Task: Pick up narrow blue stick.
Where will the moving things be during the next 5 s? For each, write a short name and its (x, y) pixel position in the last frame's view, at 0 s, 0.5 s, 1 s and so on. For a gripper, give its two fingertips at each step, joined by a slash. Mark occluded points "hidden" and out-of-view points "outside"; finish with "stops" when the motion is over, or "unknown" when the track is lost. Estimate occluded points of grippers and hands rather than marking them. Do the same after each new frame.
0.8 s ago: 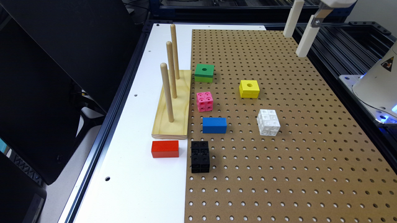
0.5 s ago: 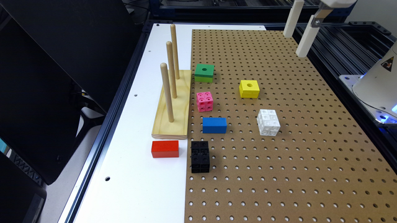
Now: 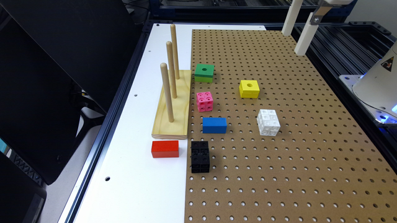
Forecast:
robot gripper: (299, 54)/(285, 34) (291, 55)/(278, 35) (281, 59)/(270, 38) (272, 64)/(261, 42) (262, 69)/(253, 45) (254, 74)/(246, 50) (246, 80)/(239, 54) (239, 87)/(232, 61) (234, 99)/(228, 72) (231, 108)/(226, 81) (228, 119)/(223, 91)

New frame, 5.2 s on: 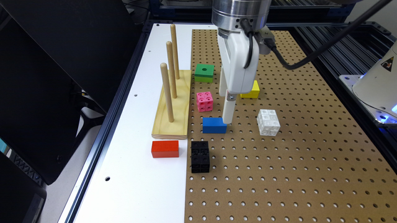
narrow blue block: (215, 125) (215, 125) (215, 125) (215, 125) (215, 125) (215, 125) (215, 125) (215, 124) (215, 119) (215, 107) (219, 89)
robot gripper: (227, 123)/(222, 95) (221, 120)/(218, 93) (218, 131)/(215, 104) (216, 138)/(213, 110) (215, 140)/(213, 116) (213, 136)/(212, 120) (212, 134)/(212, 123) (212, 134)/(212, 122) (212, 129)/(212, 117) (212, 118)/(212, 105) (216, 101)/(215, 88)

